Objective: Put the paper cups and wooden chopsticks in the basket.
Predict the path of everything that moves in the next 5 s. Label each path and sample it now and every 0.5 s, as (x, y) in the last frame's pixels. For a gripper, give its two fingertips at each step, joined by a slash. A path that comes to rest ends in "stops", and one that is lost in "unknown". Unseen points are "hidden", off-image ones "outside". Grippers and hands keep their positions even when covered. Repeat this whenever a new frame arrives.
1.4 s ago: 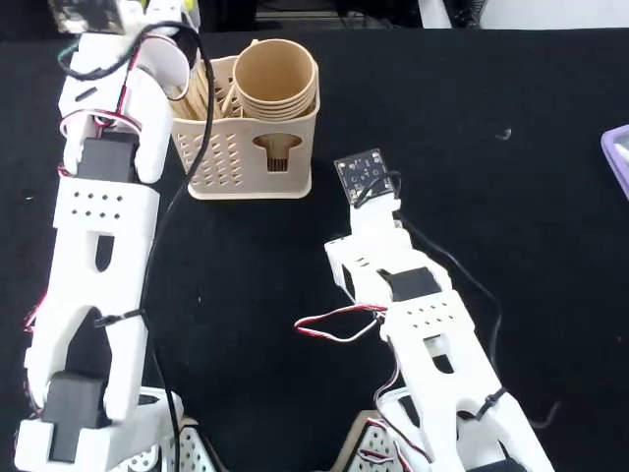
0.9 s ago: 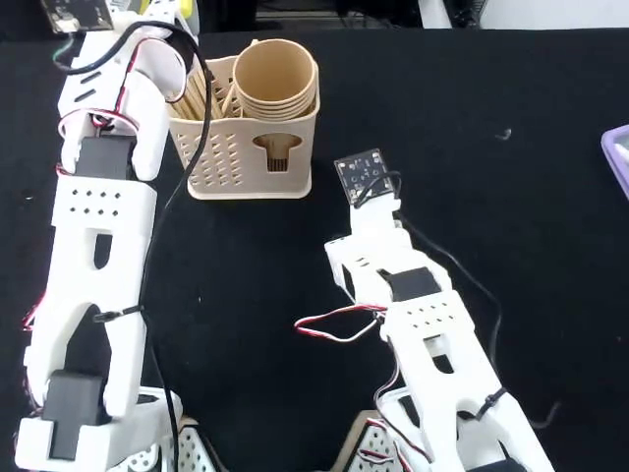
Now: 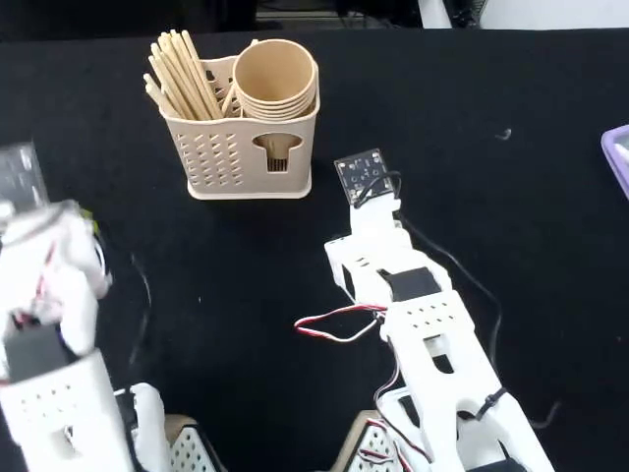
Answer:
left gripper: (86, 239)/(77, 241) (122, 298)/(113, 300) (150, 299)/(142, 300) (152, 300)/(144, 301) (152, 302)/(144, 303) (153, 314)/(145, 315) (153, 323)/(145, 324) stops
right gripper: (360, 240)/(352, 243) (370, 228)/(361, 229) (385, 255)/(376, 256) (387, 306)/(378, 308) (390, 316)/(381, 318) stops

